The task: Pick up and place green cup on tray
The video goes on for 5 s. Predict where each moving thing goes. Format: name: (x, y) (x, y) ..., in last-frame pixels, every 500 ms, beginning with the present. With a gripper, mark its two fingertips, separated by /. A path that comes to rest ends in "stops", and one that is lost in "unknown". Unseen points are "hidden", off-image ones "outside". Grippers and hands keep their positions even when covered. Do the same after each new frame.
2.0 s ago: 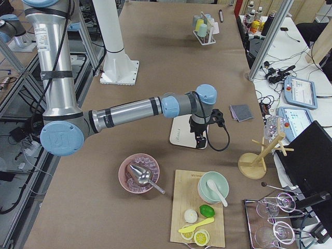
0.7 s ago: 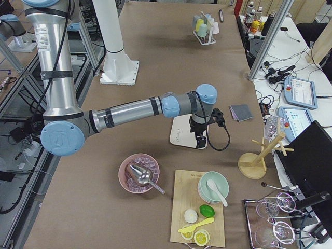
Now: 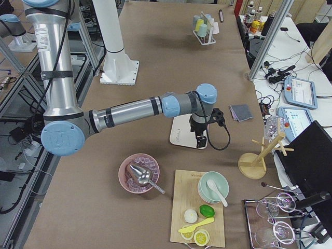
robot's left gripper: outside outside outside outside outside outside outside outside outside/(199, 7) (211, 3)/(202, 12) (213, 6)/(204, 11)
robot's right gripper: (193, 132)/(199, 147) (192, 131)/(198, 145) (192, 129)/(197, 143) (191, 128)/(193, 142) (189, 128)/(191, 142) (187, 128)/(188, 142) (187, 133)/(187, 146) (191, 136)/(190, 149) (190, 138)/(189, 151) (189, 141)/(188, 154) (189, 143)/(188, 155)

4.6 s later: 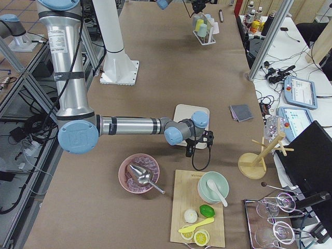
cream rectangular tray: (190, 126) (190, 126) (189, 126) (189, 124) (187, 106) (184, 89) (182, 80) (179, 73) (178, 73) (176, 73) (175, 73)
robot's left gripper: (211, 4)/(202, 12) (213, 6)/(204, 11) (209, 19)/(201, 17) (205, 28)/(199, 22) (205, 29)/(200, 23) (206, 31)/(201, 25) (207, 33)/(201, 27) (207, 34)/(202, 28) (208, 35)/(202, 29) stops
robot's right gripper: (189, 142)/(188, 155) (189, 143)/(188, 154) (188, 145)/(187, 152) (187, 147)/(187, 147) (187, 134)/(187, 135) (187, 111)/(187, 111) (182, 94)/(182, 94) (179, 87)/(179, 87) (176, 81)/(176, 82) (175, 83)/(175, 83) (175, 86)/(175, 86)

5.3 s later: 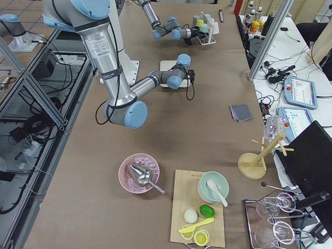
green cup: (204, 30) (205, 28) (205, 26) (205, 23) (205, 21) (206, 18) (205, 21) (203, 25) (200, 31) (192, 39) (187, 45)
robot's left gripper: (208, 34)/(204, 30) (209, 34)/(205, 29) (210, 32)/(206, 28) (209, 29)/(206, 24) (210, 24)/(207, 19) (210, 22)/(208, 18) (210, 24)/(208, 22) (209, 28)/(207, 27) (206, 32)/(203, 35) (200, 40)/(194, 45) (193, 46)/(185, 50)
robot's right gripper: (175, 87)/(175, 88) (175, 87)/(175, 89) (183, 85)/(183, 93) (197, 101)/(197, 112) (201, 124)/(203, 136) (186, 142)/(188, 159) (176, 158)/(176, 176) (176, 160)/(176, 177) (176, 158)/(176, 175) (176, 159)/(175, 176) (175, 161)/(174, 179)

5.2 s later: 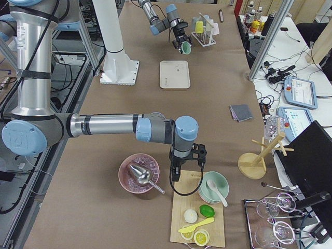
green cup: (185, 47) (183, 54) (180, 60) (178, 64) (177, 64) (175, 65) (174, 65) stops
robot's left gripper: (191, 49)/(184, 52) (189, 61)/(182, 64) (185, 70)/(177, 72) (184, 68)/(176, 70) (183, 68)/(175, 69) (180, 70)/(172, 71) (180, 69)/(170, 71) (181, 66)/(170, 68) (180, 64)/(169, 66) (179, 62)/(168, 63) (190, 57)/(179, 60)

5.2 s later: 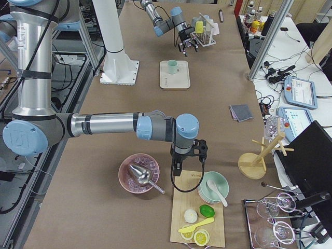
robot's left gripper: (195, 54)/(185, 58) (203, 42)/(196, 49) (213, 21)/(207, 29) (210, 6)/(207, 13) (196, 1)/(195, 5) (184, 0)/(183, 4) outside outside outside stops

